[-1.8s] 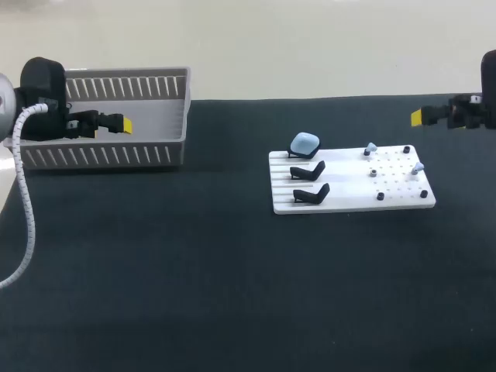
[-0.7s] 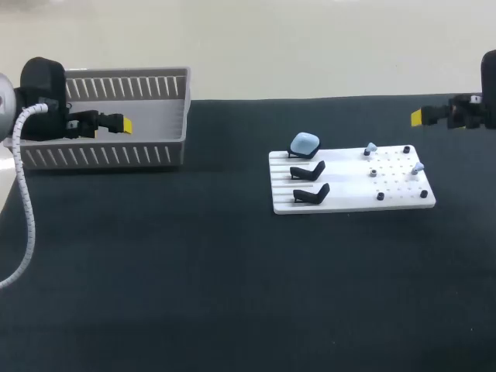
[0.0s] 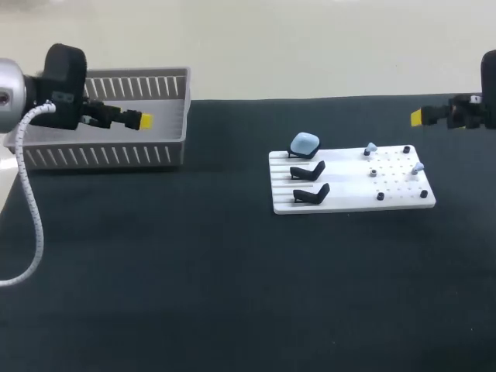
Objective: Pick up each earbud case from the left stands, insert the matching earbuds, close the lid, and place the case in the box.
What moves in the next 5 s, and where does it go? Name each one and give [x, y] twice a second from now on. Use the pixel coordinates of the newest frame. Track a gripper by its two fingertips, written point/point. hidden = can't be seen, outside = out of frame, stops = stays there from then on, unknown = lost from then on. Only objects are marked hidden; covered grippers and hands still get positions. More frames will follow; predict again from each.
robot's left gripper: [119, 116]/[149, 124] [138, 99]/[157, 122] [177, 102]/[183, 130] [196, 108]/[199, 133] [202, 107]/[203, 133] [237, 108]/[234, 136] [258, 119]/[254, 144] [261, 125]/[258, 150] [270, 133]/[268, 156] [278, 132]/[277, 151] [284, 135]/[283, 150]

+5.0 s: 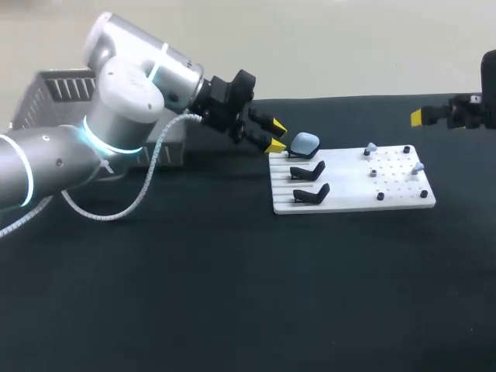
light blue earbud case: [305, 144] [305, 144] [305, 144] [305, 144] [305, 144] [305, 144] [306, 141] [302, 126] [290, 106] [283, 113] [284, 119]
robot's left gripper: [284, 135]/[283, 150] [288, 138]/[287, 152] [292, 140]/[291, 153] [295, 141]/[294, 154] [298, 141]/[297, 153] [301, 142]/[299, 154] [304, 143]/[303, 151] [302, 128]/[300, 137] [291, 102]/[288, 112] [284, 116]/[281, 126] [284, 119]/[283, 130]

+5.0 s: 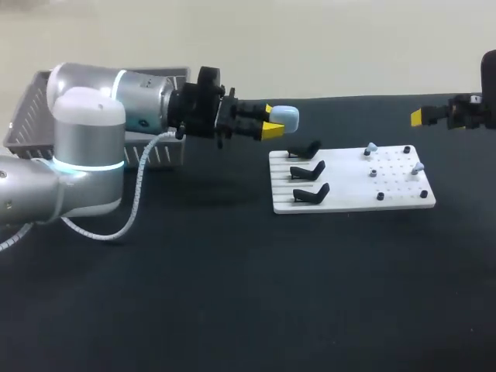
robot's right gripper: [414, 122]/[448, 125] [414, 122]/[448, 125] [414, 122]/[448, 125] [387, 142]/[420, 140] [340, 144]/[377, 139] [308, 140]/[349, 135] [298, 134]/[339, 130] [292, 130]/[332, 127] [293, 128]/[333, 126] [294, 121]/[334, 119] [320, 107]/[361, 102]

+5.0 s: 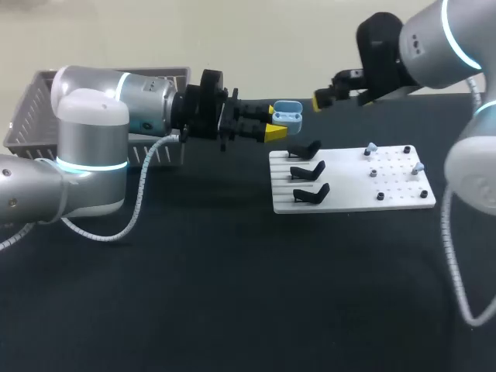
light blue earbud: [418, 167] [418, 167] [418, 167] [418, 167] [418, 167] [418, 167] [418, 167] hidden [417, 160] [403, 157] [386, 153]
robot's right gripper: [320, 107]/[361, 102] [384, 153]/[429, 137] [400, 170]/[441, 152] [408, 170]/[429, 161] [411, 172]/[430, 165] [413, 173]/[430, 167] [414, 174]/[428, 169] [417, 172]/[424, 169] [414, 167]/[423, 165] [389, 169]/[399, 167] [384, 169]/[394, 168]

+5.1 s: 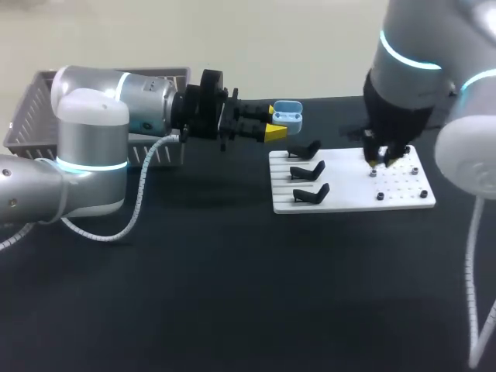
light blue earbud: [382, 153] [366, 140] [351, 127] [329, 115] [303, 107] [292, 105] [292, 106] [292, 109] [293, 112] stops
robot's right gripper: [374, 164]/[383, 163] [346, 139]/[356, 140] [343, 137]/[353, 138] [323, 118]/[333, 121] [301, 110]/[311, 113] [290, 107]/[299, 109] [288, 112]/[297, 115] [290, 112]/[299, 115] [291, 114]/[300, 117] [277, 108]/[321, 118] [324, 119]/[376, 132]

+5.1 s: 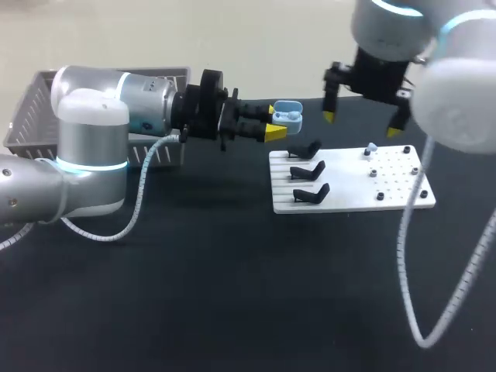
light blue earbud: [371, 147] [371, 147] [371, 147] [371, 147] [371, 147] [371, 147] [371, 147] [372, 145] [369, 130] [345, 111] [312, 107]
robot's right gripper: [335, 120]/[387, 134] [361, 127]/[404, 144] [359, 135]/[395, 150] [363, 145]/[385, 154] [364, 145]/[383, 153] [365, 146]/[383, 153] [368, 147]/[382, 152] [368, 148]/[376, 151] [367, 130]/[375, 133] [342, 107]/[352, 108] [307, 106]/[317, 105]

